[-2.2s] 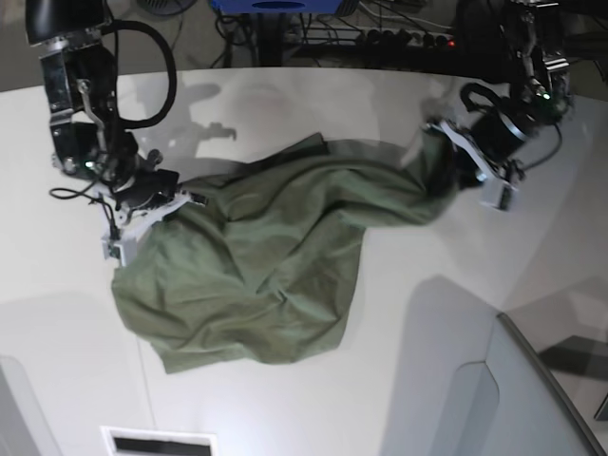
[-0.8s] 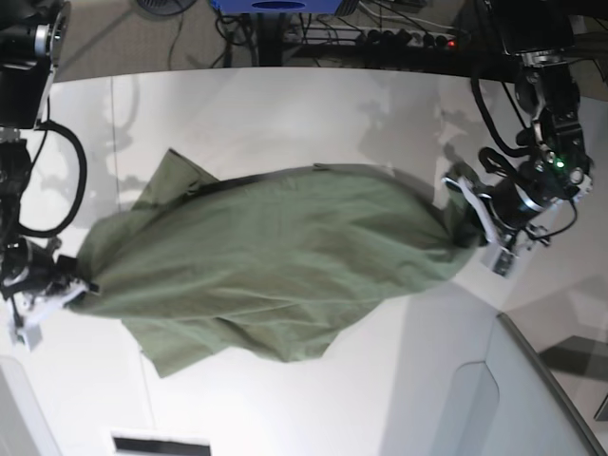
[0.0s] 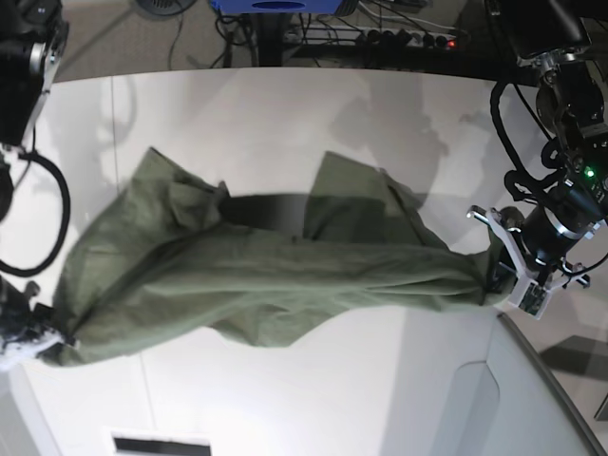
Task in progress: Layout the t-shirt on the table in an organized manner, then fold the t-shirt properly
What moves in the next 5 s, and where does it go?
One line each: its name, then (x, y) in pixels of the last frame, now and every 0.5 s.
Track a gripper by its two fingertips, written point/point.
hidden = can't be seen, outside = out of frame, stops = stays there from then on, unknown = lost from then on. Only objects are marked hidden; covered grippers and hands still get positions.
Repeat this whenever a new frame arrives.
green t-shirt: (261, 258) (268, 261) (268, 261) (268, 261) (268, 261) (268, 261) (268, 261) (268, 262) (268, 268) (275, 282) (281, 300)
robot's left gripper: (493, 290)/(492, 290) (453, 241)/(452, 240) (453, 244)/(452, 243) (458, 245)/(457, 244) (460, 243)/(459, 243) (459, 244)/(457, 243) (458, 241)/(457, 241) (459, 243)/(458, 242) (456, 276)/(455, 275) (432, 314)/(431, 314) (466, 369)/(464, 368)
robot's right gripper: (62, 354)/(60, 353) (121, 320)/(93, 309) (154, 212)/(117, 196) (169, 217)/(131, 202) (183, 220)/(146, 205) (185, 205)/(150, 189) (203, 205)/(171, 192) (160, 195)/(159, 194) (106, 246)/(105, 246) (105, 305)/(104, 304) (73, 351)/(72, 350)

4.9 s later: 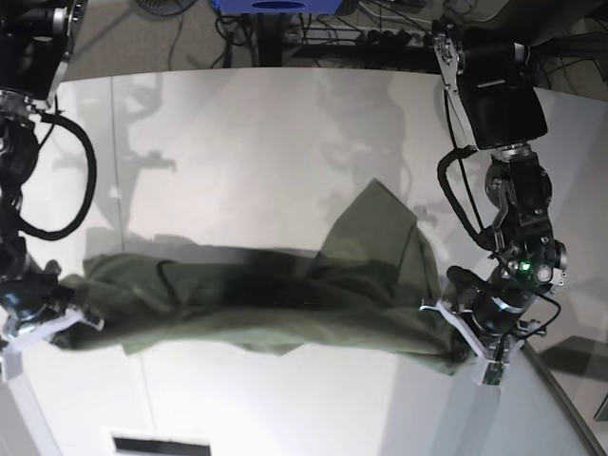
green t-shirt: (280, 294) (283, 324) (277, 338) (253, 382) (245, 401) (242, 415) (219, 402) (255, 399) (272, 402) (267, 406) (251, 383)
robot's left gripper: (461, 358)/(459, 357) (501, 398)/(499, 398) (491, 435)/(490, 434) outside outside outside outside outside outside outside outside
robot's right gripper: (77, 347)/(76, 346) (70, 369)/(69, 369) (70, 424)/(69, 423) outside outside outside outside outside outside outside outside

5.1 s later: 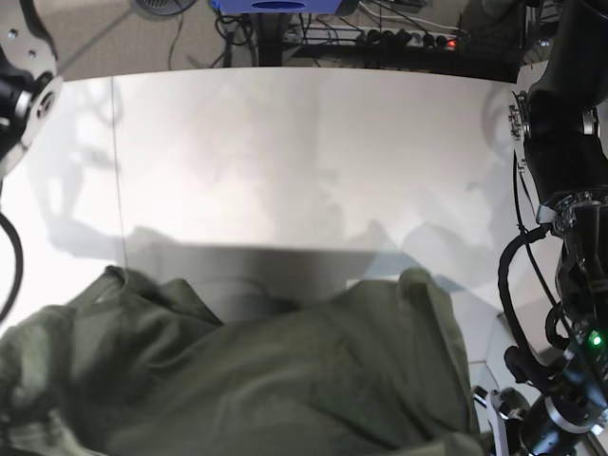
green t-shirt: (247, 377) (252, 401) (255, 411) (260, 368) (270, 318) (270, 302) (271, 297) (266, 291) (258, 279) (249, 263) (241, 251)
robot's left gripper: outside outside outside (440, 332)/(439, 331) (441, 263)/(440, 261) (466, 284)/(440, 241) (426, 215)/(426, 214) (381, 217)/(381, 217) (378, 224)/(378, 223) (374, 243)/(374, 243) (361, 292)/(361, 292)
robot's right gripper: outside outside outside (65, 316)/(64, 316) (86, 249)/(85, 249) (70, 244)/(48, 231) (125, 287)/(125, 286) (121, 291)/(121, 291) (102, 253)/(102, 253) (77, 190)/(77, 190) (71, 172)/(71, 172)

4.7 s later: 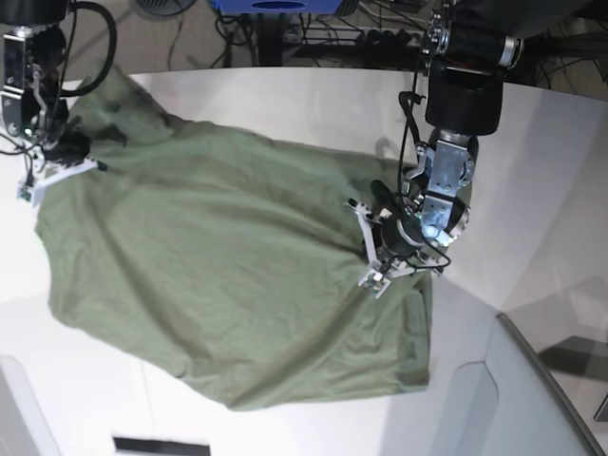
green t-shirt: (242, 253) (239, 250) (239, 250) (235, 247) (231, 245) (228, 242) (228, 242) (228, 242) (228, 242) (230, 240) (231, 237)
robot's left gripper: (371, 257)/(370, 257) (404, 281)/(404, 281) (398, 208)/(398, 208) (466, 207)/(466, 207) (479, 219)/(479, 219) (465, 170)/(456, 168) (423, 140)/(392, 133) (420, 150)/(388, 142) (412, 155)/(411, 155) (457, 166)/(456, 166) (471, 169)/(452, 170)
robot's right gripper: (80, 167)/(80, 167) (64, 213)/(64, 213) (140, 173)/(139, 173) (114, 171)/(113, 171) (104, 177)/(104, 177) (118, 188)/(118, 188) (118, 172)/(117, 172) (117, 172)/(116, 172) (116, 173)/(116, 173) (114, 168)/(114, 168) (112, 161)/(112, 161)

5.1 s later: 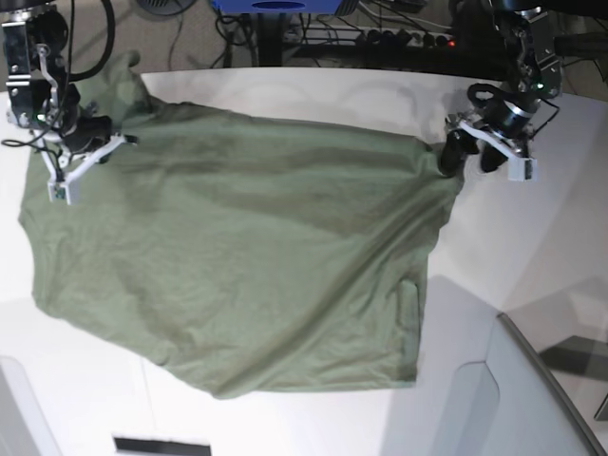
green t-shirt: (231, 237) (231, 237) (231, 237) (234, 235) (241, 231) (247, 226) (247, 226) (252, 219) stops
robot's left gripper: (489, 168)/(456, 170) (478, 122)/(439, 121) (463, 141)/(444, 147) (461, 161)/(439, 172) (451, 158)/(451, 159) (460, 142)/(460, 142) (462, 143)/(461, 143) (461, 127)/(461, 128) (461, 124)/(458, 124) (528, 151)/(501, 154) (382, 207)/(382, 207)
robot's right gripper: (112, 161)/(112, 161) (112, 167)/(112, 167) (119, 167)/(118, 167) (119, 168)/(119, 168) (65, 160)/(65, 160) (60, 155)/(59, 154) (64, 136)/(47, 125) (53, 133)/(52, 133) (53, 138)/(43, 132) (42, 171)/(30, 165) (95, 175)/(94, 175)

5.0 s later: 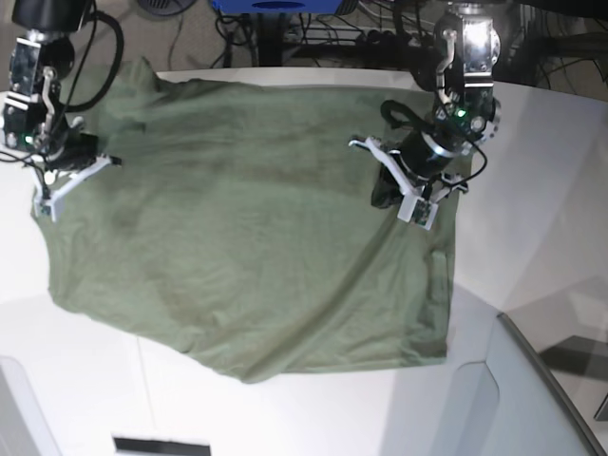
green t-shirt: (253, 217) (254, 214) (256, 212) (259, 202) (269, 189) (275, 184) (275, 184) (275, 184) (275, 184) (274, 187) (271, 192)
robot's left gripper: (383, 206)/(383, 206) (398, 145)/(398, 145) (411, 272)/(411, 272) (401, 223)/(401, 223) (439, 198)/(439, 198) (431, 245)/(431, 245) (430, 235)/(430, 235) (441, 229)/(441, 229) (439, 225)/(439, 225) (410, 222)/(410, 222) (248, 222)/(248, 222)
robot's right gripper: (95, 176)/(95, 176) (79, 146)/(79, 146) (68, 259)/(68, 259) (88, 228)/(87, 228) (105, 186)/(105, 186) (88, 267)/(76, 267) (123, 254)/(98, 260) (122, 249)/(97, 255) (141, 245)/(96, 253) (116, 257)/(115, 257) (116, 289)/(115, 289)

